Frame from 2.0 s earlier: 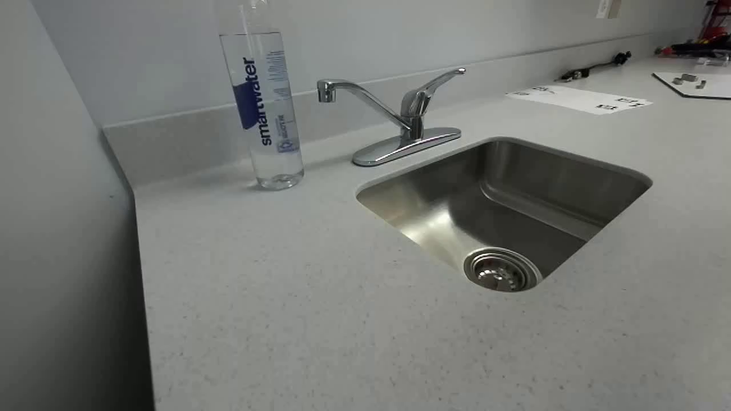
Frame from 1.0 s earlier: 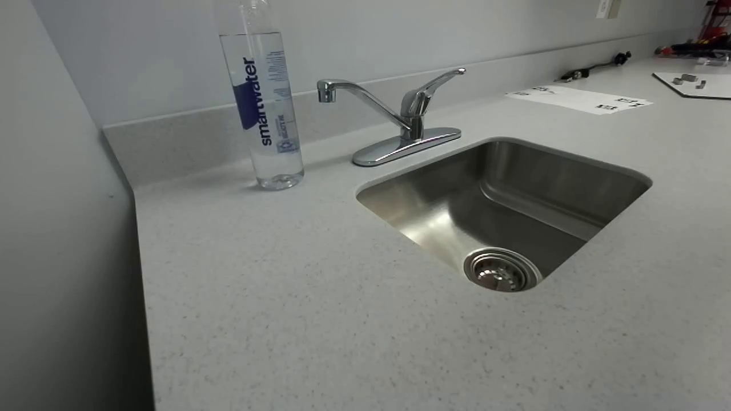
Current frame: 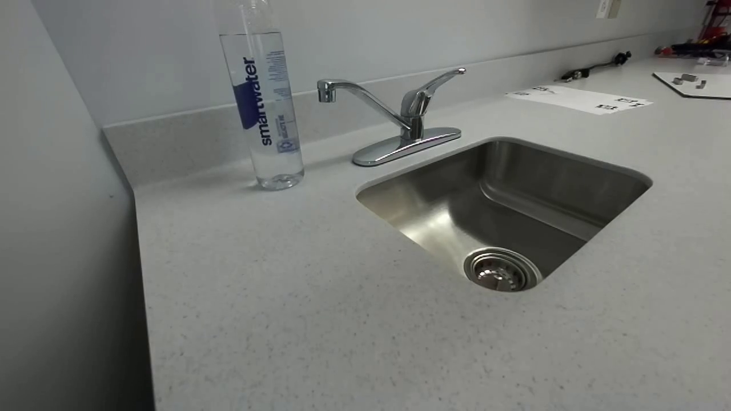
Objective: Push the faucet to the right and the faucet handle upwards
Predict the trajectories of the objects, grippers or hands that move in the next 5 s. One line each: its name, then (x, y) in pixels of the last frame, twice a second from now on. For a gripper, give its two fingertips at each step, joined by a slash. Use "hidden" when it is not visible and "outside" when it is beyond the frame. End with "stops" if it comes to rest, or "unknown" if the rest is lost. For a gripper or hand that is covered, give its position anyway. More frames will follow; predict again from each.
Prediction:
chrome faucet spout: (361, 96) (361, 96) (361, 96) (361, 96) (361, 96) (361, 96) (361, 96) (361, 96) (375, 99) (408, 103) (449, 97)
gripper: outside (625, 14)/(601, 5) (562, 32)/(533, 27) (560, 34)/(531, 29) (490, 67)/(449, 61) (399, 68)/(350, 57) (357, 65)/(305, 50) (338, 88)/(288, 73) (351, 101)/(298, 86) (386, 106)/(331, 94) (435, 104)/(380, 100)

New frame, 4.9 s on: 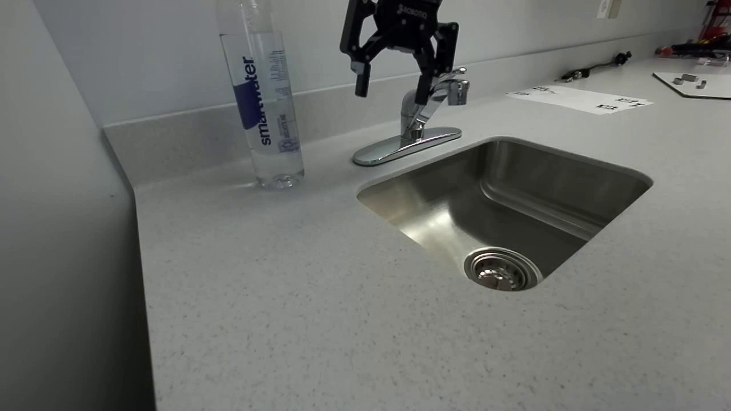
chrome faucet spout: (437, 99) (479, 90) stops
chrome faucet handle: (428, 90) (428, 90) (428, 90) (427, 90) (426, 90) (419, 88) (412, 85) stops
gripper: (419, 106)/(364, 99) (468, 94)/(417, 96) (492, 78)/(440, 83) (500, 76)/(449, 81) (467, 84)/(418, 84) (444, 85)/(397, 81) (419, 80)/(371, 71) (401, 72)/(352, 58) (388, 61)/(338, 42) (393, 46)/(341, 25) outside

